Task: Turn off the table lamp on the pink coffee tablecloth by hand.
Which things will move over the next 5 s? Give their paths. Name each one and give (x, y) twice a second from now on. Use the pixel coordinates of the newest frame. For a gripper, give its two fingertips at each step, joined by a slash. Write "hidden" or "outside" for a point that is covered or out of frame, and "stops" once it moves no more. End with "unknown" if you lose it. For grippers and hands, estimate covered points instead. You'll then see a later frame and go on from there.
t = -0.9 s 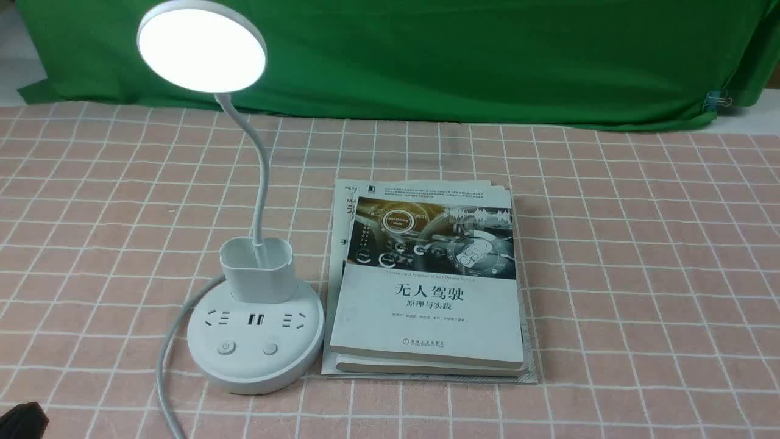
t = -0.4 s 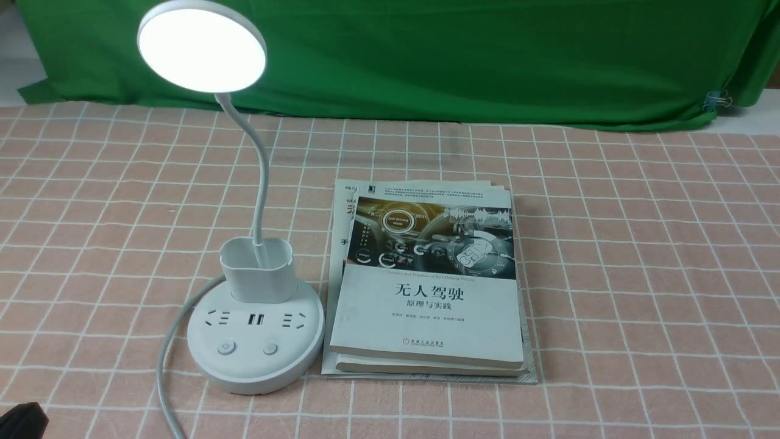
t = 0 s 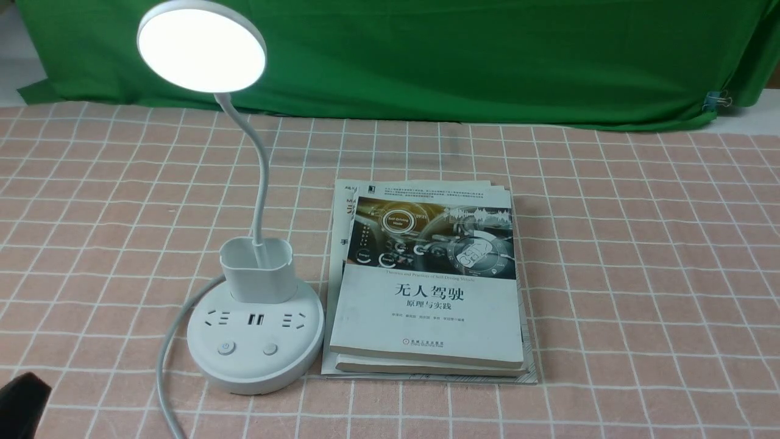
robot's left gripper: (18, 370)/(19, 369) outside (135, 347)/(136, 347) (272, 337)/(272, 337) (276, 316)/(276, 316) (281, 323)/(282, 324) (285, 324)/(285, 324) (280, 306)/(280, 306) (208, 288)/(208, 288) (148, 385)/(149, 386) (108, 346)/(108, 347)

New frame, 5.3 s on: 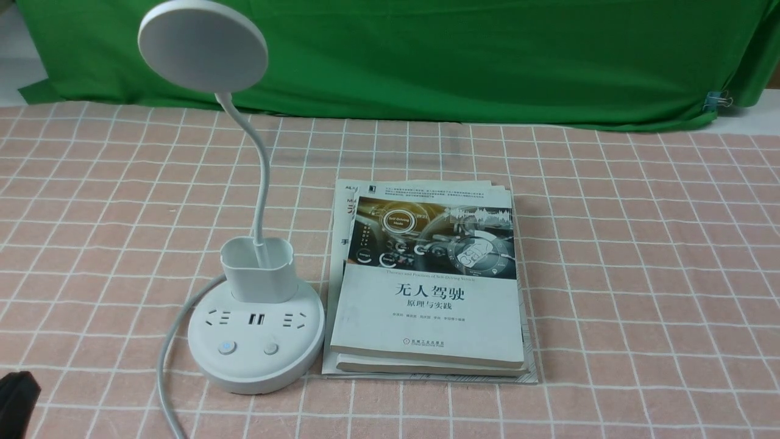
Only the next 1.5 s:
robot's left gripper: (16, 364)/(16, 364) (33, 395)/(34, 395) (41, 397)/(42, 397) (42, 397)/(42, 397)

